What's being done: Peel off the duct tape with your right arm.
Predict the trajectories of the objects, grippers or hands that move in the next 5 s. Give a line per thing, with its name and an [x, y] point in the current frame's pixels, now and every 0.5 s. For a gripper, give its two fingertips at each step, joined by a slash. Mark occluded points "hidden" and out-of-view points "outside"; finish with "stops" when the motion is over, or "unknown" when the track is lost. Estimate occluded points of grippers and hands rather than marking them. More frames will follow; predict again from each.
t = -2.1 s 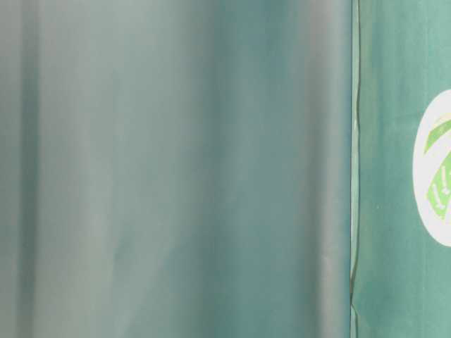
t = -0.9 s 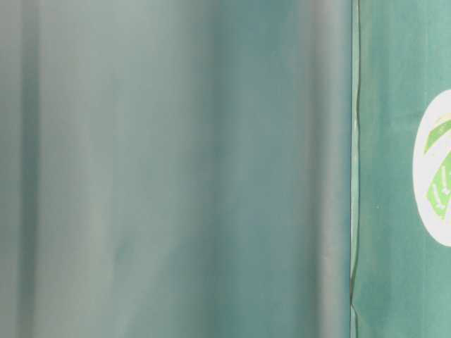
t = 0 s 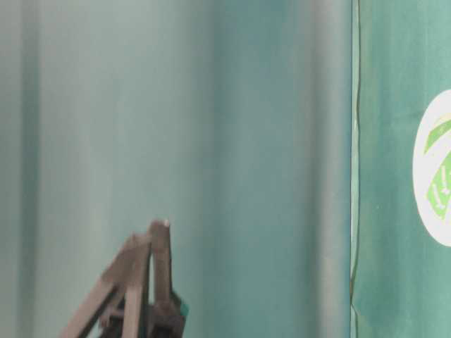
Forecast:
white duct tape roll: [443, 168] [443, 168] [443, 168] [443, 168] [443, 168] [443, 168] [443, 168] [446, 178] [421, 177] [388, 172] [320, 166]
left gripper: [161, 221]/[154, 225] [228, 216]/[213, 213] [295, 212]/[273, 201] [366, 204]/[341, 190] [450, 187]/[444, 180] outside outside outside outside [414, 171]/[395, 168] [351, 168]/[338, 165]

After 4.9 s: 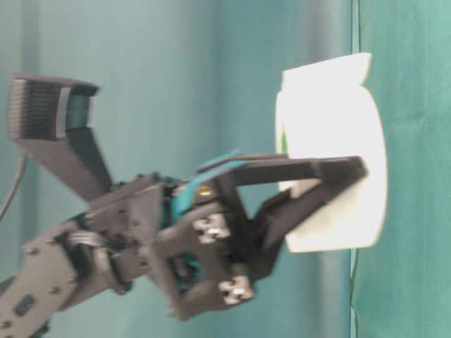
white duct tape roll: [331, 165] [289, 168] [274, 168] [266, 166] [264, 165] [265, 165] [266, 165] [265, 165] stops
left gripper: [364, 166]/[350, 163] [315, 169]/[305, 166] [297, 161]/[289, 160] [287, 156]/[280, 156] [285, 155]/[278, 156] [287, 155]/[280, 156] [288, 156]/[281, 156] [288, 156]/[281, 156] [287, 156]/[280, 157] [285, 157]/[278, 157] [285, 153]/[278, 154]
right gripper: outside outside [224, 0]/[213, 13] [233, 19]/[221, 40] [252, 64]/[236, 77] [263, 91]/[246, 94] [262, 94]/[247, 96] [263, 93]/[252, 93] [262, 93]/[257, 92] [259, 93]/[255, 92] [256, 92]/[254, 91]

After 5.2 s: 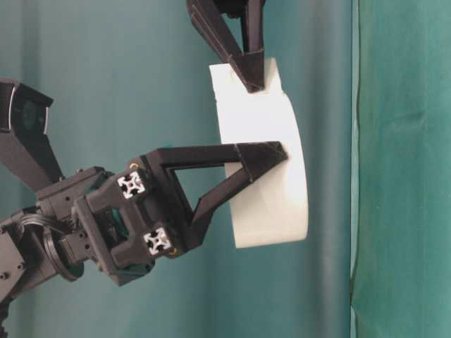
white duct tape roll: [261, 164] [271, 156] [281, 148] [276, 138] [267, 127] [272, 124] [338, 153] [388, 174] [392, 181] [403, 190] [416, 203]
left gripper: [285, 151]/[278, 152] [305, 164]/[286, 155] [325, 177]/[294, 157] [343, 200]/[295, 171] [361, 225]/[294, 187] [382, 250]/[304, 206] [420, 277]/[366, 234] [450, 298]/[413, 255] [450, 306]/[418, 260] [450, 311]/[427, 265] outside
right gripper: [256, 92]/[254, 91] [259, 88]/[257, 87] [262, 84]/[259, 84] [265, 89]/[263, 89] [268, 96]/[266, 96] [273, 104]/[271, 104] [283, 113]/[281, 113] [291, 121]/[288, 121] [299, 119]/[297, 119] [312, 118]/[301, 116] [320, 118]/[303, 115]

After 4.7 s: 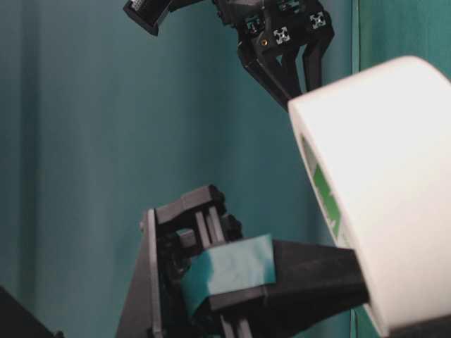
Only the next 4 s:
white duct tape roll: [406, 192] [424, 210] [441, 229] hidden hidden hidden hidden hidden hidden
right gripper: [316, 118]/[300, 115] [322, 118]/[304, 115] [327, 118]/[308, 115] [330, 118]/[311, 115] [330, 118]/[311, 115] [330, 118]/[311, 115] [331, 117]/[312, 114] stops

